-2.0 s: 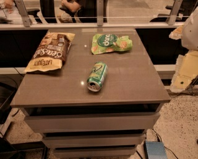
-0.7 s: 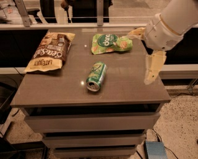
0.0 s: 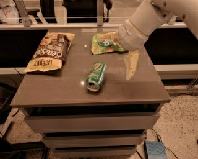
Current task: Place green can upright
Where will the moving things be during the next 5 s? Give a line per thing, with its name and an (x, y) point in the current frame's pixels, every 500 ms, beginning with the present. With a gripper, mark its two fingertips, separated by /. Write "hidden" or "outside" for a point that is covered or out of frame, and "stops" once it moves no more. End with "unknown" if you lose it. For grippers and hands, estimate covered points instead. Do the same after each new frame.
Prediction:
green soda can: (97, 76) (97, 76) (97, 76) (97, 76) (97, 76) (97, 76) (97, 76) (97, 76) (97, 76) (98, 75) (100, 71)
robot gripper: (97, 39)/(128, 79) (84, 45)/(120, 82) (74, 55)/(114, 87) (68, 65)/(112, 91) (67, 69)/(113, 91) (69, 72)/(115, 90) (73, 74)/(119, 87) (79, 76)/(114, 86) (83, 76)/(108, 85) (87, 73)/(104, 84) (88, 64)/(104, 83)

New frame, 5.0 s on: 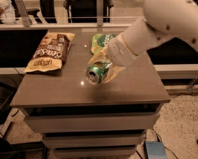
green soda can: (100, 71) (104, 68) (96, 72) (96, 67) (98, 68) (99, 70) (100, 71) (100, 70) (100, 70) (99, 69) (99, 69)
robot gripper: (88, 64)/(104, 83) (95, 59)/(107, 80) (90, 62)/(99, 84) (91, 56)/(97, 78) (94, 56)/(97, 76) (96, 59)/(99, 79) (96, 60)/(99, 79) (97, 58)/(101, 78) (97, 58)/(100, 77) (97, 58)/(99, 77) (96, 58)/(97, 77)

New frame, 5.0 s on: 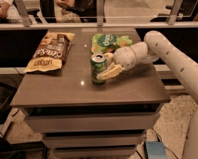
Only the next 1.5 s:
robot gripper: (96, 58)/(97, 77) (103, 52)/(111, 81) (110, 46)/(124, 84) (114, 42)/(132, 87)

